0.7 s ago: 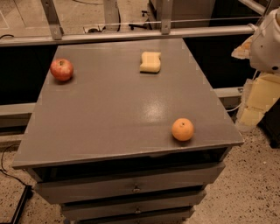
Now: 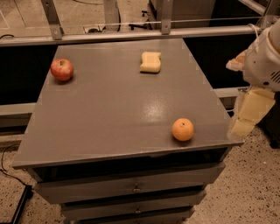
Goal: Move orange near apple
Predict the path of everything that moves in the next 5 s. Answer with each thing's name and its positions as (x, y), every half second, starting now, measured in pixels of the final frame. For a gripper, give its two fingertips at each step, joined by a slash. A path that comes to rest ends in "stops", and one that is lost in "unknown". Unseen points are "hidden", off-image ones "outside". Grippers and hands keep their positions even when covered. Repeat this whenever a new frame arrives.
orange: (182, 129) (182, 129) (182, 129) (182, 129) (182, 129) (183, 129) (184, 126) (187, 119) (190, 112) (181, 106) (163, 96)
robot gripper: (233, 137)/(227, 66) (220, 145)/(217, 76) (207, 151)/(207, 85) (193, 157)/(198, 93) (182, 157)/(190, 101) (176, 151)/(184, 108) (175, 137)/(181, 115) (178, 130)/(184, 108) (181, 123)/(187, 100) (172, 118)/(178, 96) (155, 107)/(160, 86)

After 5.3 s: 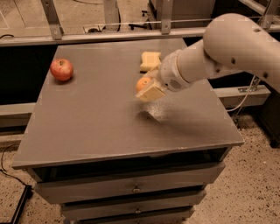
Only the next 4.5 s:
orange: (145, 86) (125, 78) (108, 74) (97, 72) (89, 72) (82, 72) (78, 72) stops
robot gripper: (138, 97)/(143, 77) (118, 88)/(124, 69) (101, 84)/(108, 66) (90, 81)/(97, 64) (82, 81)/(89, 64) (75, 81)/(82, 64) (71, 81)/(79, 64) (70, 84)/(79, 62) (69, 93)/(84, 55) (75, 90)/(90, 51)

